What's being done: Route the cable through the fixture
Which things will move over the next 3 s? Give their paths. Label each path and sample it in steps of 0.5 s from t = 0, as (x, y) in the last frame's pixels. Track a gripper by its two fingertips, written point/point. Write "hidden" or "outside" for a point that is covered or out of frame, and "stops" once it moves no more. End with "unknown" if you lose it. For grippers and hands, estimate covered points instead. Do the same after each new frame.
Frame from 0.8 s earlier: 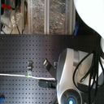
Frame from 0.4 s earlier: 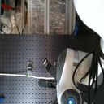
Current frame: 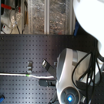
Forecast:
white cable: (52, 77) (52, 74) (51, 71) (51, 70) (51, 69) stops
robot's right gripper: (61, 75)/(61, 74) (56, 71)/(56, 70) (51, 69)/(51, 68) (50, 69)/(50, 68) (50, 68)/(51, 67) (50, 68)/(51, 67) (50, 67)/(51, 66)

